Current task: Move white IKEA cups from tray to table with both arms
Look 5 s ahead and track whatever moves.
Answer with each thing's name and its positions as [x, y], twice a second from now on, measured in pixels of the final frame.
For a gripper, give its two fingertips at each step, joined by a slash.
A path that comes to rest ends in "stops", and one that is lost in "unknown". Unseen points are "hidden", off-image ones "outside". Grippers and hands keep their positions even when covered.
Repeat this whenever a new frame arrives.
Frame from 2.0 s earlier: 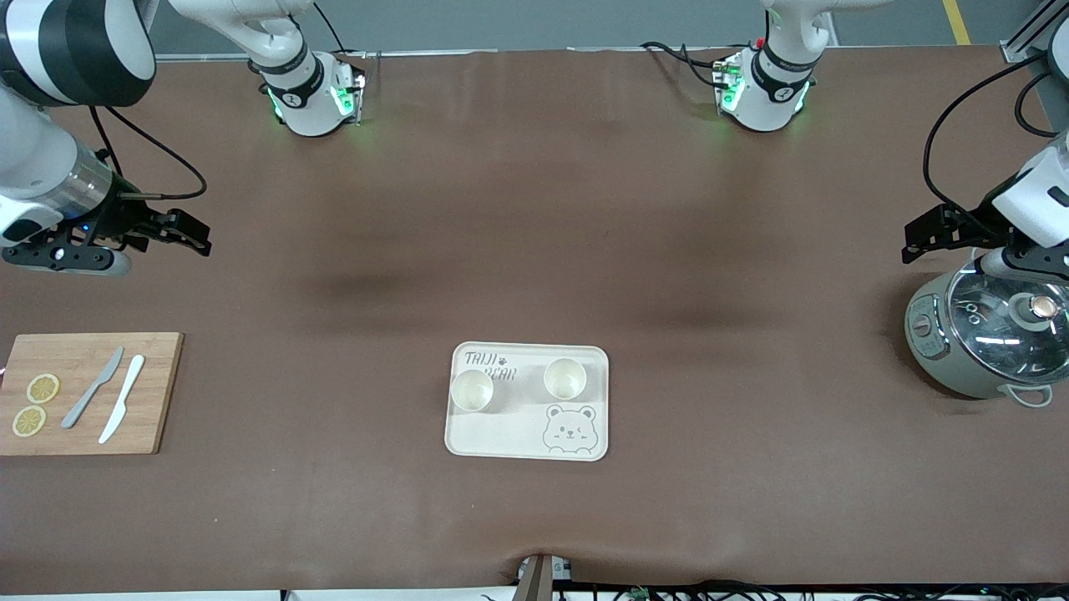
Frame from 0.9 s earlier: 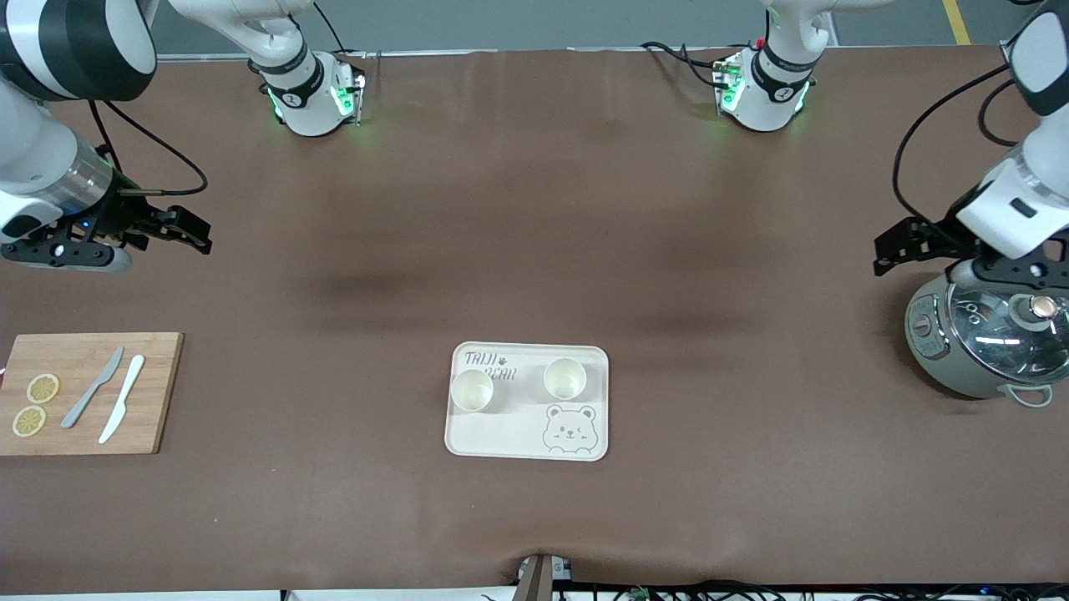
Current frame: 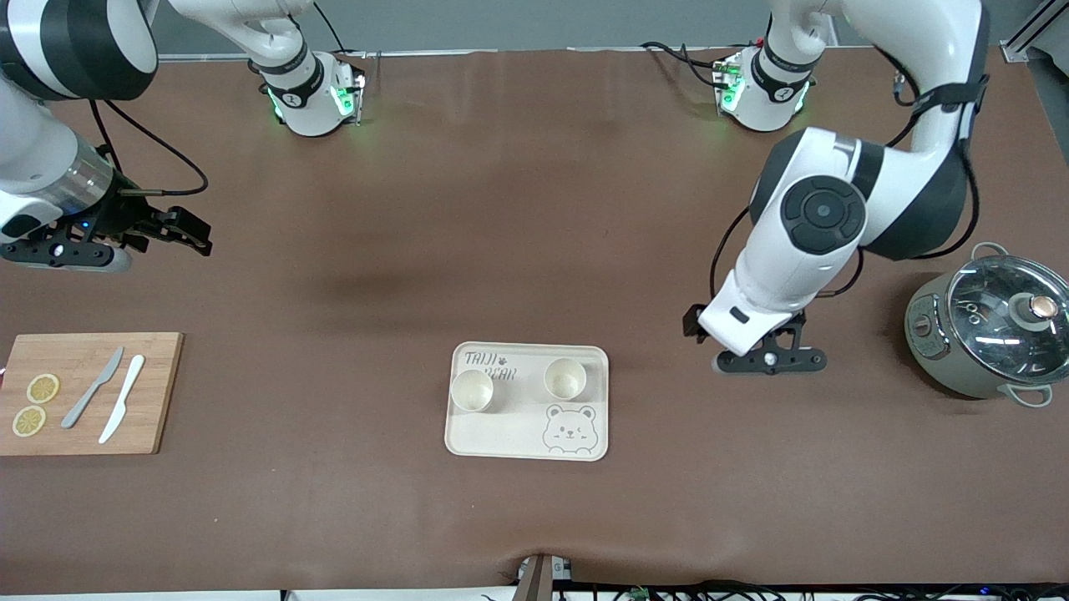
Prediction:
robot's left gripper: [701, 337]/[760, 336] [646, 368]/[701, 366] [602, 359]/[652, 361] [582, 347]/[630, 350] [575, 354]/[622, 359] [570, 366]/[618, 370] [563, 371]/[610, 375] [560, 373]/[607, 378] [564, 381]/[610, 386] [566, 384]/[608, 388] [579, 385]/[587, 385]

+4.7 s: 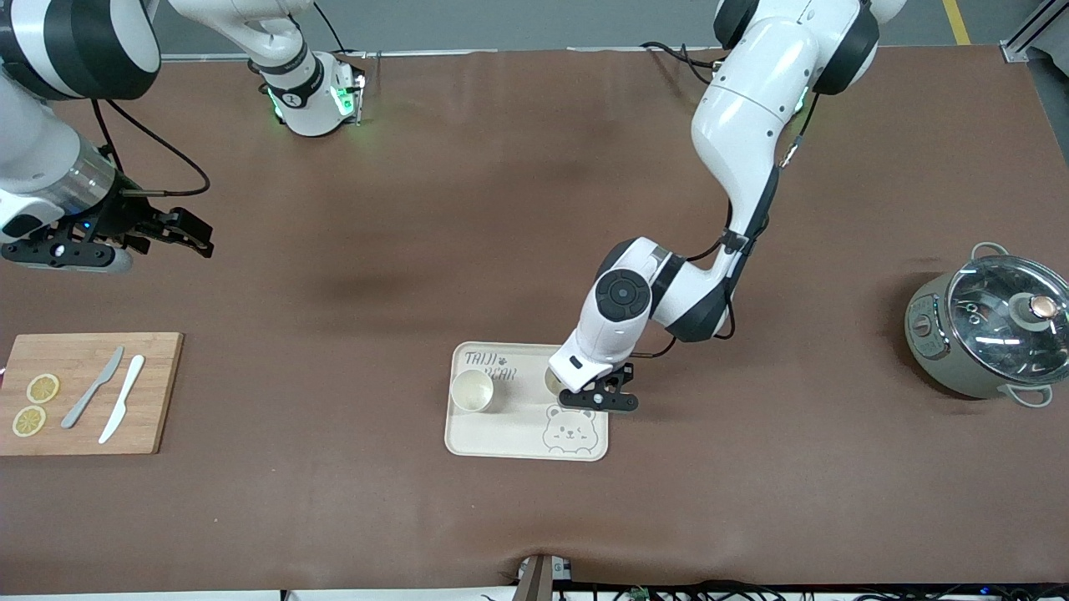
white cup: [565, 379] [562, 378] [567, 375] [600, 362] [670, 339] [733, 318] [759, 304] [770, 294] [783, 292] stops
robot's left gripper: [571, 385]/[598, 387] [579, 383]/[581, 383] [580, 382]/[581, 382] [610, 366]/[611, 366] [700, 342]/[703, 343] [748, 326]/[750, 327] [779, 313]/[781, 314] [783, 302]/[785, 302] [796, 300]/[798, 300] [807, 304]/[809, 305] [801, 305]/[806, 306]
robot's right gripper: [151, 249]/[209, 252] [151, 249]/[209, 252] [151, 249]/[209, 252] [162, 249]/[219, 256] [264, 262]/[314, 277] [351, 311]/[397, 334] [398, 345]/[438, 372] [422, 357]/[459, 384] [423, 363]/[459, 390] [424, 368]/[460, 394] [425, 372]/[460, 398]

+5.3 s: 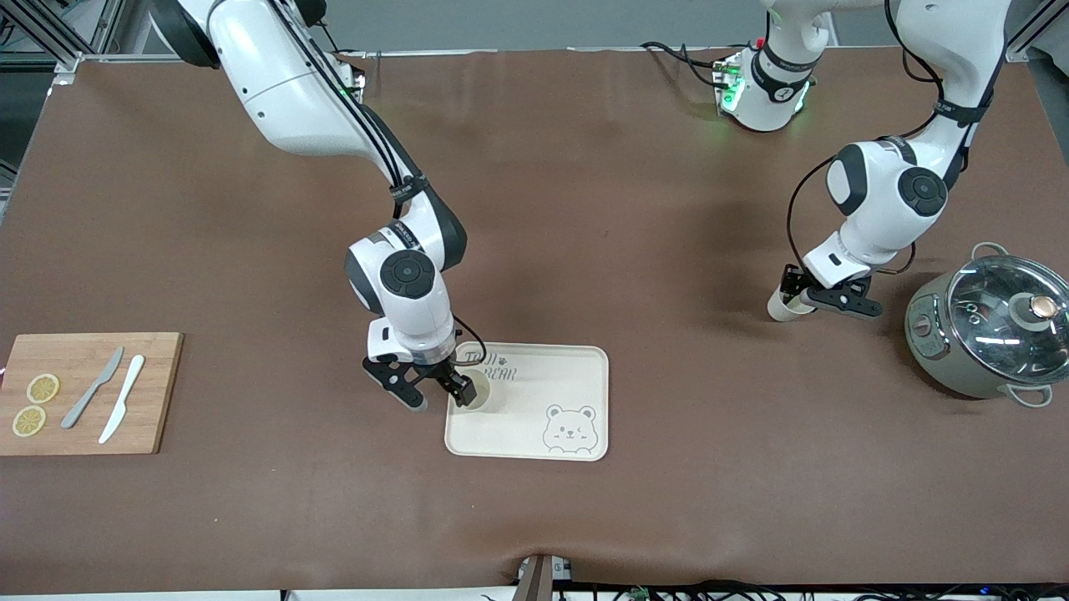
white cup: [473, 391] [473, 391] [471, 389] [470, 388] [470, 388] [469, 387] [469, 381] [431, 359] [359, 326] [306, 311] [262, 305]
robot's left gripper: [786, 302]/[810, 308] [782, 301]/[819, 311] [784, 305]/[822, 315] [789, 307]/[828, 317] [793, 303]/[832, 314] [806, 287]/[847, 298] [829, 265]/[871, 276] [848, 263]/[900, 276] [878, 264]/[933, 274] [898, 276]/[959, 285] [901, 275]/[961, 285]
robot's right gripper: [425, 374]/[460, 401] [428, 374]/[462, 402] [441, 362]/[476, 388] [440, 364]/[473, 389] [448, 372]/[466, 386] [457, 379]/[458, 380] [455, 377]/[457, 378] [448, 354]/[450, 355] [352, 323]/[354, 324] [253, 291]/[256, 291] [190, 290]/[193, 290]

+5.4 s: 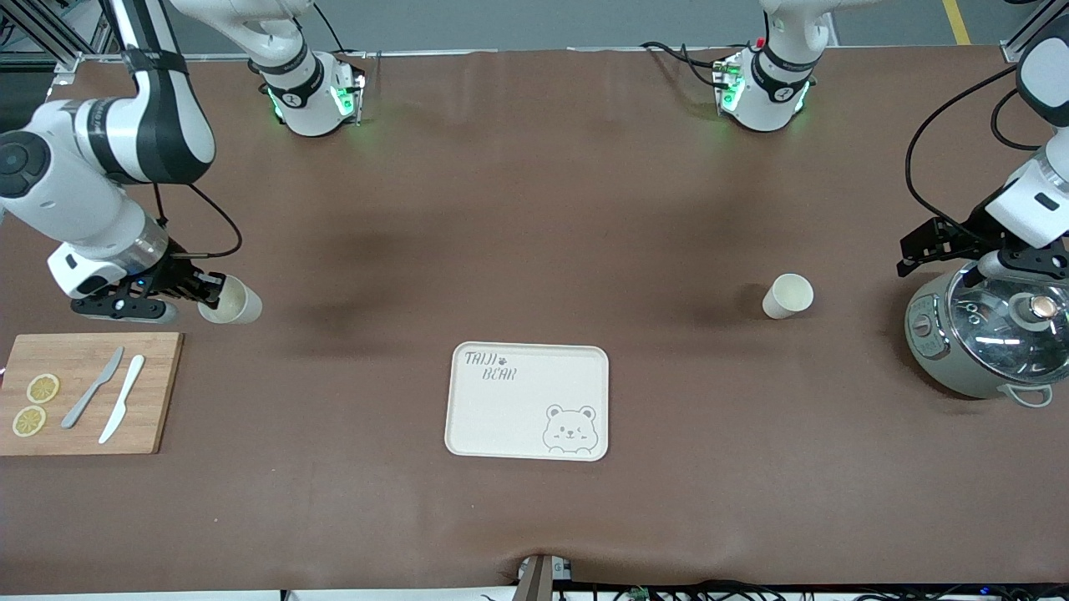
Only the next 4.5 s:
white cup: [230, 300] [251, 317] [265, 331] [275, 344] [280, 350] stops
robot's left gripper: [901, 273]/[962, 282] [894, 256]/[955, 266] [867, 250]/[929, 259] [840, 238]/[903, 247] [861, 218]/[929, 227] [871, 211]/[941, 220] [874, 211]/[944, 220] [879, 216]/[949, 225] [876, 224]/[945, 233] [865, 236]/[933, 245]
robot's right gripper: [213, 304]/[216, 304] [231, 315]/[233, 316] [251, 336]/[253, 337] [261, 348]/[263, 348] [264, 351]/[265, 351] [266, 352]/[268, 352] [253, 349]/[278, 352] [237, 342]/[279, 347] [196, 294]/[244, 297] [134, 243]/[191, 246]

